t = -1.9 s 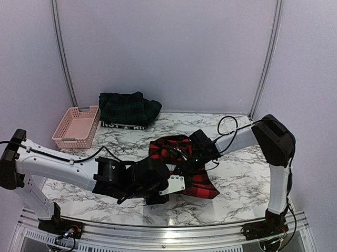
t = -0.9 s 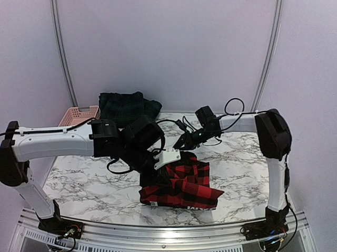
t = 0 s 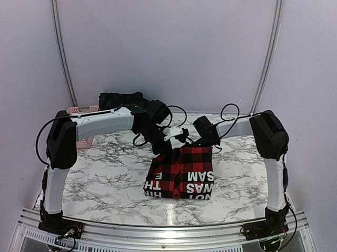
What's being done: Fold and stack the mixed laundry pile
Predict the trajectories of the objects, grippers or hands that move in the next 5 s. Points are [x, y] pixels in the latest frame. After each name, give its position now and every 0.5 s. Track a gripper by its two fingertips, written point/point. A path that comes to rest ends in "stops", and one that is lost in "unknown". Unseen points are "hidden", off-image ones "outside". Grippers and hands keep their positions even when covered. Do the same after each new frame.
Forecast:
red and black plaid shirt: [180, 174] [178, 173] [178, 173] [178, 173] [175, 171] [172, 168] [174, 166] stops
robot's left gripper: [171, 154]/[171, 154] [162, 138]/[167, 145] [143, 149]/[155, 153] [154, 150]/[158, 150] [153, 147]/[153, 147] [153, 151]/[153, 151] [152, 149]/[152, 149] [138, 140]/[151, 136] [132, 103]/[143, 99] [166, 169]/[179, 162] [154, 177]/[162, 165]
robot's right gripper: [176, 161]/[178, 161] [202, 133]/[208, 135] [210, 153]/[216, 156] [205, 154]/[208, 156] [202, 147]/[204, 148] [199, 148]/[203, 151] [200, 146]/[200, 146] [196, 134]/[204, 138] [192, 116]/[199, 120] [174, 153]/[179, 163] [183, 165]/[185, 176]

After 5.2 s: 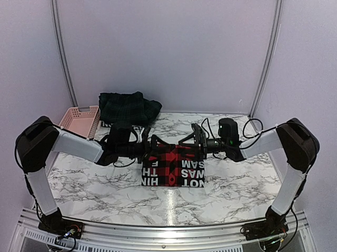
red and black plaid shirt: [173, 165] [173, 165] [173, 165] [173, 165] [173, 165] [173, 165] [172, 165] [171, 164] [171, 165] [187, 162] [220, 154]
robot's left gripper: [161, 158]/[169, 147] [160, 151]/[168, 141] [151, 140]/[165, 139] [186, 158]/[195, 173] [196, 179]/[198, 187] [196, 184]/[196, 184] [195, 180]/[195, 180] [194, 179]/[194, 179] [193, 177]/[194, 182] [168, 145]/[181, 160] [143, 146]/[158, 159]
robot's right gripper: [180, 143]/[182, 153] [178, 146]/[181, 155] [191, 128]/[196, 136] [211, 154]/[218, 164] [211, 160]/[217, 171] [209, 163]/[215, 175] [197, 163]/[200, 176] [192, 160]/[194, 170] [190, 160]/[190, 162] [203, 153]/[203, 153] [241, 131]/[241, 131]

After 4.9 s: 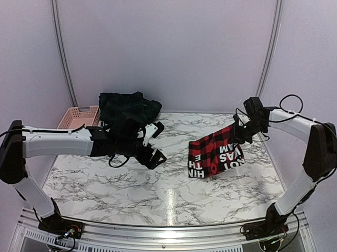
red and black plaid shirt: [215, 154] [233, 156] [206, 160] [189, 162] [185, 162] [176, 161] [168, 161] [164, 161] [164, 161] [160, 162] [156, 163]
robot's left gripper: [151, 148]/[166, 160] [119, 141]/[136, 151] [109, 141]/[126, 147] [117, 145]/[132, 143] [173, 160]/[189, 160] [155, 159]/[171, 155] [130, 150]/[148, 147] [130, 159]/[145, 158] [168, 144]/[179, 146] [167, 157]/[176, 159] [161, 158]/[171, 160]
robot's right gripper: [229, 141]/[229, 141] [246, 126]/[246, 126] [178, 164]/[179, 163] [166, 124]/[177, 126] [212, 150]/[220, 153] [197, 172]/[203, 174] [205, 158]/[211, 163] [193, 166]/[199, 170] [199, 169]/[203, 173] [190, 173]/[191, 174] [173, 174]/[175, 176]

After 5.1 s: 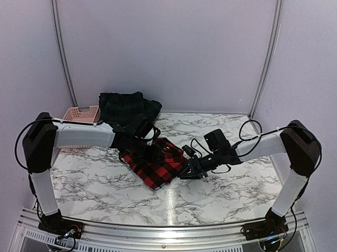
red and black plaid shirt: [155, 163] [154, 159] [153, 155] stops
robot's left gripper: [153, 159]/[163, 161] [138, 167]/[149, 169] [138, 162]/[149, 169] [150, 173]/[155, 184] [153, 179]/[156, 189] [155, 174]/[158, 182] [155, 175]/[155, 175] [152, 177]/[153, 180] [153, 180]/[153, 181] stops
robot's right gripper: [178, 175]/[181, 177] [185, 158]/[188, 159] [176, 166]/[179, 167] [174, 168]/[176, 169] [174, 168]/[174, 168] [174, 168]/[174, 168] [175, 167]/[175, 167] [177, 165]/[177, 165] [173, 166]/[176, 167] [171, 169]/[174, 170] [173, 167]/[173, 167]

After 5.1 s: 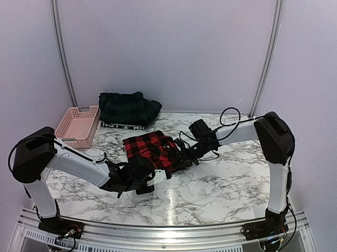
red and black plaid shirt: [152, 154] [153, 154] [155, 155] [171, 158] [175, 157] [175, 157] [175, 157] [176, 156] [176, 156] [176, 154] [176, 151]
robot's left gripper: [153, 179]/[153, 179] [149, 180]/[149, 180] [149, 173]/[152, 186] [137, 136]/[155, 146] [150, 144]/[165, 145] [148, 162]/[161, 159] [139, 168]/[153, 163] [124, 155]/[137, 144] [122, 161]/[135, 149] [122, 164]/[134, 152] [133, 161]/[143, 146]
robot's right gripper: [173, 167]/[173, 167] [178, 164]/[178, 164] [180, 168]/[180, 168] [199, 159]/[199, 159] [198, 136]/[204, 138] [185, 175]/[190, 179] [200, 164]/[204, 167] [163, 155]/[168, 152] [148, 181]/[151, 175] [152, 175]/[152, 175] [150, 151]/[150, 151]

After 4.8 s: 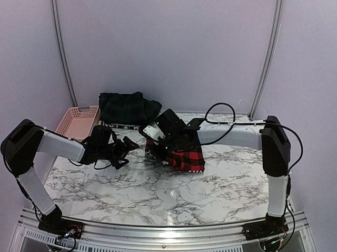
red and black plaid shirt: [176, 151] [175, 152] [176, 153] [173, 142] [170, 127] [161, 118] [155, 101] [143, 97] [132, 97] [130, 103] [128, 103]
robot's left gripper: [129, 161]/[139, 147] [143, 162]/[150, 146] [154, 157]/[156, 151] [167, 137]/[167, 136] [159, 117]/[159, 117] [152, 107]/[152, 107] [148, 90]/[149, 90] [135, 81]/[135, 81] [116, 96]/[116, 96] [114, 106]/[114, 106] [102, 96]/[117, 92]
robot's right gripper: [151, 154]/[151, 154] [149, 157]/[149, 157] [148, 160]/[148, 160] [172, 144]/[181, 140] [195, 145]/[206, 143] [195, 147]/[205, 145] [194, 146]/[204, 144] [192, 145]/[202, 143] [189, 144]/[199, 142] [188, 143]/[199, 141] [197, 131]/[210, 131]

